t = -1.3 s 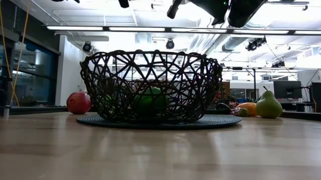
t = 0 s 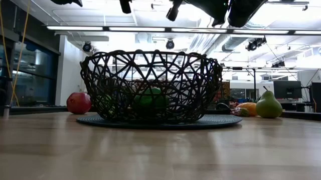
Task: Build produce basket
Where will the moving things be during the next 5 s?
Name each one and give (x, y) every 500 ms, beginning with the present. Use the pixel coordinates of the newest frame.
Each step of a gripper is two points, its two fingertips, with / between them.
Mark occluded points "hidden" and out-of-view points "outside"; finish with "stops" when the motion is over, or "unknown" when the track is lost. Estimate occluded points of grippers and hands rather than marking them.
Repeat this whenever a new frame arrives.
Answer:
bunch of purple grapes: hidden hidden hidden (134, 2) (140, 21) (136, 55) (134, 80) (145, 80) (145, 81) (145, 82) (141, 84)
robot's left gripper: outside outside outside outside (139, 24)/(141, 18) (137, 53)/(140, 48) (131, 76)/(136, 72) (139, 77)/(145, 72) (135, 84)/(143, 82) (136, 86)/(144, 83) (135, 75)/(140, 72)
robot's right gripper: outside outside outside outside outside outside outside/(196, 0) outside/(196, 3) stops

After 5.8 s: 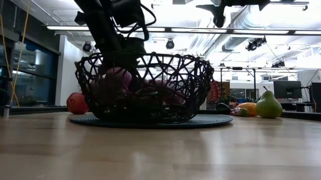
bunch of purple grapes: (134, 90) (134, 87) (134, 87) (134, 87) (134, 87) (134, 87) (138, 90) (143, 94) stops
black woven basket: (144, 87) (145, 87) (145, 87) (145, 87) (145, 87) (145, 87) (148, 89) (153, 91) stops
dark round placemat: (151, 120) (151, 120) (151, 120) (151, 120) (151, 120) (151, 120) (156, 120) (163, 119) stops
green bell pepper: (144, 105) (144, 105) (144, 105) (144, 105) (144, 105) (144, 105) (153, 104) (166, 103) stops
robot's left gripper: (131, 93)/(137, 92) (133, 81)/(142, 78) (134, 47)/(142, 39) (128, 19)/(132, 2) (125, 19)/outside outside outside outside outside outside outside
robot's right gripper: outside/(196, 5) outside/(196, 6) outside/(199, 14) outside/(187, 20) (151, 32)/(151, 51) (109, 42)/(110, 43) (103, 77)/(103, 77) (114, 83)/(114, 83) (142, 71)/(142, 71) (150, 81)/(150, 81) (153, 80)/(153, 80)

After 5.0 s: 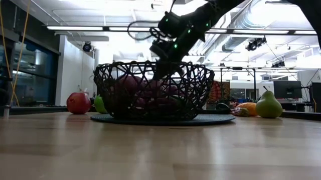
robot's right gripper: (153, 80)/(153, 80) (171, 84)/(171, 84) (173, 91)/(173, 91) (186, 38)/(186, 38) (208, 4)/(208, 4) outside/(208, 8) outside/(208, 12) outside/(224, 17) outside/(307, 44) outside (259, 62)/(272, 69)

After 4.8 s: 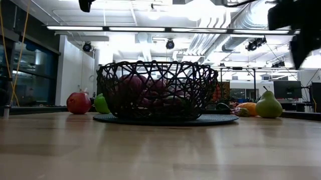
long reddish vegetable: (239, 112) (239, 112) (239, 112) (240, 112) (242, 112) (227, 90) (198, 38) (178, 21) (176, 46) (180, 74) (182, 84)
green pear: (269, 105) (269, 105) (269, 105) (272, 105) (273, 105) stops
robot's right gripper: (297, 59)/(294, 69) (240, 76)/(255, 80) (233, 108)/(249, 109) (236, 112)/(248, 111) (240, 112)/(246, 112) (228, 91)/(232, 92) (200, 39)/(202, 42) (189, 16)/(188, 19) (190, 51)/(187, 52) (201, 75)/(196, 76) (203, 80)/(198, 81)

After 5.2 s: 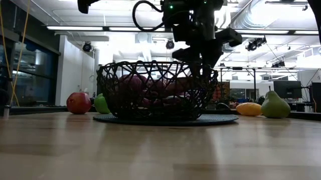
long reddish vegetable: (182, 84) (180, 94) (179, 96) (179, 98) stops
robot's right gripper: (204, 80)/(198, 81) (209, 81)/(194, 81) (201, 51)/(193, 54) (201, 20)/(203, 29) outside/(199, 2) outside/(199, 3) (239, 53)/(251, 53) (258, 85)/(272, 82) (265, 88)/(274, 87) (267, 88)/(270, 87) (267, 91)/(272, 90)

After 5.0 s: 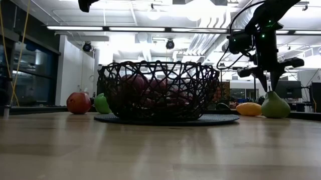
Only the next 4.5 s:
green pear: (275, 105) (275, 105) (275, 105) (253, 83) (215, 45) (182, 11) (180, 9) (172, 32) (161, 62) (153, 87)
robot's right gripper: (267, 91)/(272, 90) (266, 91)/(272, 90) (269, 91)/(269, 91) (264, 79)/(264, 79) (219, 30)/(219, 30) outside outside outside (158, 53)/(158, 53) (142, 72)/(142, 72)

